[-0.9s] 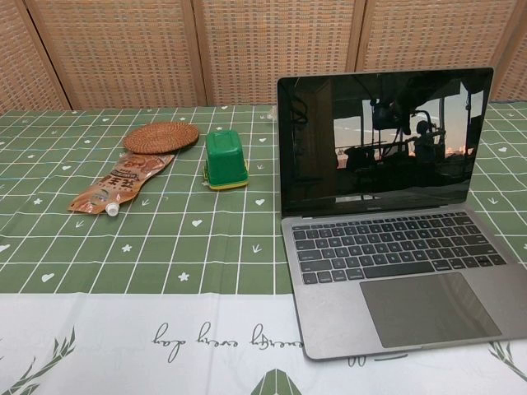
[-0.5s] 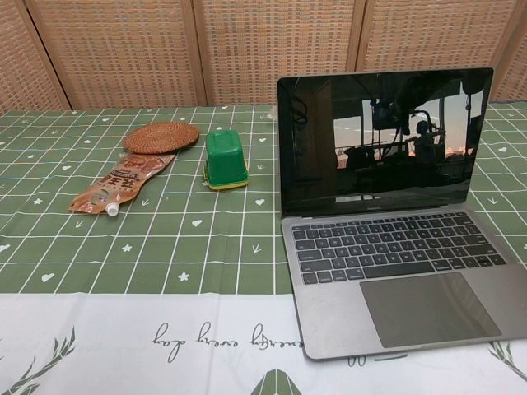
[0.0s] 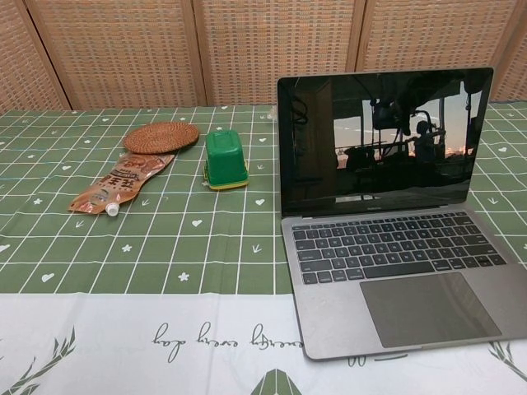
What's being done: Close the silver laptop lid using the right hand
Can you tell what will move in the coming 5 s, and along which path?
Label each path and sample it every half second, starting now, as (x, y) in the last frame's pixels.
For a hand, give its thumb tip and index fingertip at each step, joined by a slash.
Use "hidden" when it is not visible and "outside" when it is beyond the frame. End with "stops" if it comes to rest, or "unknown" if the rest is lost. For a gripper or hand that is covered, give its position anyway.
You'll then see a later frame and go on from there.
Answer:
silver laptop: (395, 214) (395, 214) (395, 214) (395, 214) (396, 214) (401, 215) (405, 218) (408, 230) (411, 249) (411, 272) (412, 281)
right robot hand: outside outside (450, 41)/(403, 35) (399, 41)/(361, 49) (404, 45)/(380, 69) (415, 46)/(405, 75) (427, 52)/(423, 84) (438, 75)/(435, 109) (453, 108)/(450, 144) (452, 151)/(458, 188) (442, 184)/(453, 224)

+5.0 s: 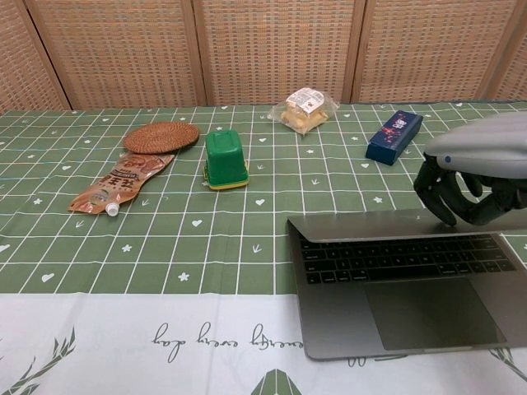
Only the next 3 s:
right robot hand: (442, 184)/(453, 224) (438, 213)/(453, 249) (438, 238)/(455, 272) (439, 253)/(455, 287) (437, 258)/(452, 291) (455, 251)/(417, 204) outside

